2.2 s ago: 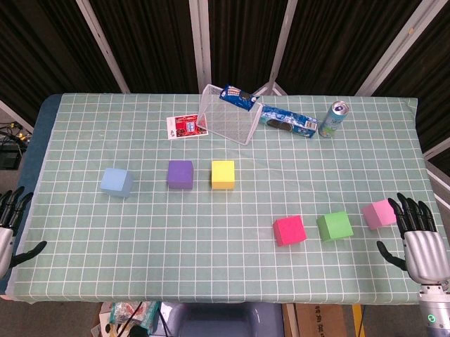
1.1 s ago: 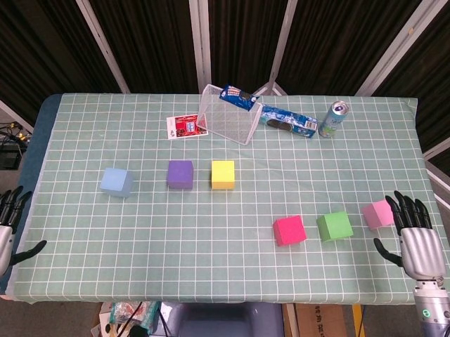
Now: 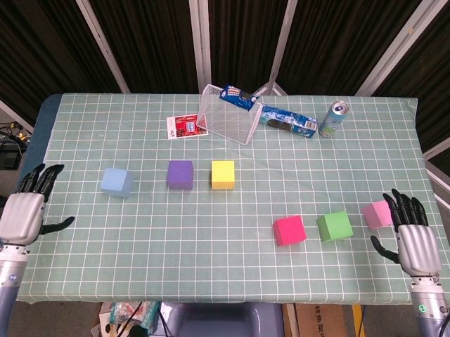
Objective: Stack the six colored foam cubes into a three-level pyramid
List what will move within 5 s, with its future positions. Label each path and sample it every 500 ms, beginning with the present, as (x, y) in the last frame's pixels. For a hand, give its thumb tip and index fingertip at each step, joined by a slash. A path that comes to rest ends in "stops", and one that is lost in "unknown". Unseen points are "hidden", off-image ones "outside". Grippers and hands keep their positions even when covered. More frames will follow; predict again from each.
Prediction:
purple foam cube: (180, 175) (180, 175) (180, 175) (180, 175) (180, 175) (181, 175) (184, 176) (192, 175) (199, 176) stops
left robot hand: (74, 218)/(63, 166) (117, 193)/(116, 141) (149, 182)/(154, 133) (166, 181)/(172, 137) (174, 182)/(183, 140) (178, 184)/(188, 142) (182, 185)/(192, 144) (190, 185)/(200, 143) (198, 186)/(208, 144) (200, 185)/(210, 144) (202, 184)/(212, 143)
right robot hand: (372, 237)/(384, 194) (374, 237)/(387, 194) (375, 237)/(390, 194) (378, 237)/(392, 194) (378, 237)/(393, 194) (378, 237)/(393, 194) (378, 237)/(394, 194) (380, 237)/(395, 194) stops

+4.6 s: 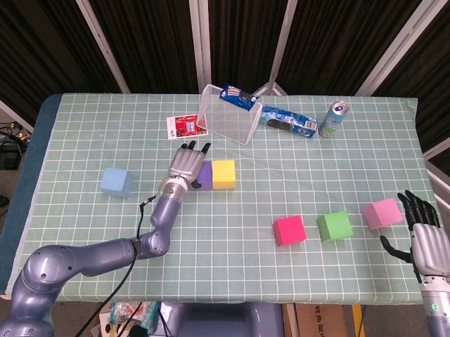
purple foam cube: (200, 176) (202, 175) (204, 174) (205, 174) (205, 174) (205, 174) (205, 174) (205, 174) (205, 174) (209, 174) (210, 173)
yellow foam cube: (224, 174) (226, 174) (227, 173) (229, 173) (229, 173) (229, 173) (229, 173) (229, 173) (229, 173) (232, 173) (233, 173)
left robot hand: (200, 185)/(210, 143) (203, 184)/(212, 143) (205, 184)/(215, 142) (205, 184)/(214, 143) (204, 188)/(213, 148) (197, 187)/(206, 145) (187, 183)/(195, 140) (185, 180)/(191, 137) (192, 176)/(200, 138) (196, 177)/(205, 139) (191, 179)/(200, 138)

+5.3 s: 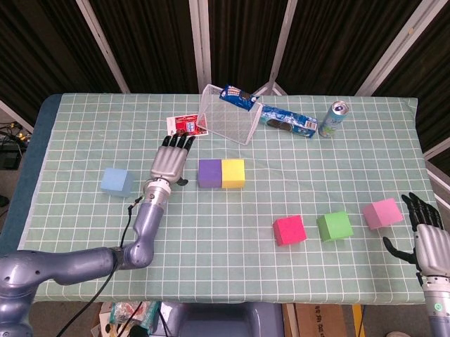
red foam cube: (289, 230) (289, 230) (289, 230) (289, 230) (289, 230) (288, 230) (286, 228) (280, 195) (281, 178) (272, 174) (265, 175)
left robot hand: (187, 181)/(194, 137) (145, 195)/(146, 144) (116, 204)/(106, 150) (108, 204)/(96, 149) (107, 203)/(94, 148) (107, 202)/(93, 146) (106, 201)/(92, 146) (105, 200)/(90, 144) (101, 196)/(84, 140) (97, 193)/(79, 138) (95, 192)/(77, 138)
right robot hand: (384, 238)/(402, 195) (381, 238)/(398, 193) (339, 243)/(340, 197) (307, 246)/(296, 203) (295, 248)/(281, 206) (290, 247)/(277, 205) (286, 241)/(274, 199) (279, 208)/(270, 165) (278, 189)/(271, 148) (270, 185)/(262, 146) (262, 184)/(252, 146)

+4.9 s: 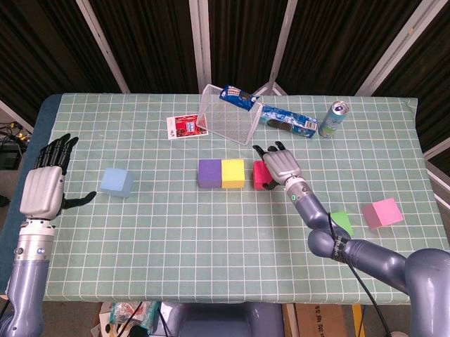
red foam cube: (266, 176) (261, 174) (257, 174) (255, 173) stops
right robot hand: (264, 185)/(253, 146) (258, 183)/(248, 146) (254, 183)/(243, 145) (253, 183)/(241, 145) (253, 182)/(242, 145) (254, 185)/(244, 148) (259, 190)/(251, 151) (268, 190)/(263, 150) (274, 200)/(270, 160) (274, 207)/(270, 167) (270, 210)/(265, 171)

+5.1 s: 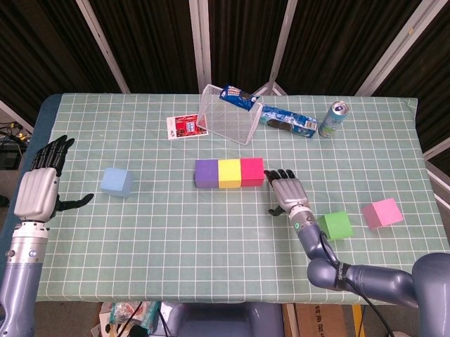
right robot hand: (269, 211)/(264, 171) (270, 209)/(265, 169) (268, 204)/(261, 164) (260, 198)/(254, 158) (255, 194)/(248, 154) (250, 192)/(243, 152) (248, 191)/(241, 152) (247, 192)/(241, 154) (246, 194)/(240, 155) (246, 189)/(240, 150) (248, 187)/(243, 149)

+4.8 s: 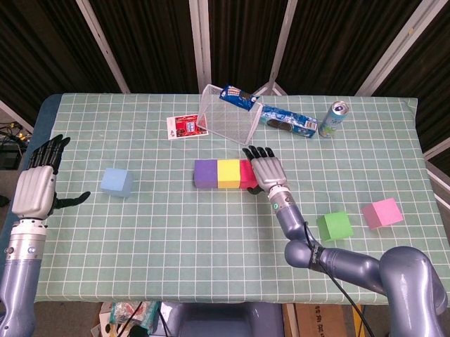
left robot hand: (90, 192)/(70, 138) (90, 192)/(70, 138) (89, 192)/(69, 138) (89, 192)/(69, 138) (89, 192)/(68, 138) (89, 193)/(70, 138) (87, 194)/(67, 141) (83, 202)/(64, 148) (74, 209)/(55, 156) (72, 216)/(53, 164) (71, 218)/(53, 167)
right robot hand: (247, 188)/(243, 149) (248, 185)/(243, 150) (248, 183)/(244, 150) (250, 183)/(245, 150) (251, 185)/(247, 152) (260, 190)/(257, 155) (289, 190)/(287, 153) (330, 203)/(332, 163) (346, 220)/(348, 181) (346, 226)/(348, 185) (342, 229)/(342, 187)

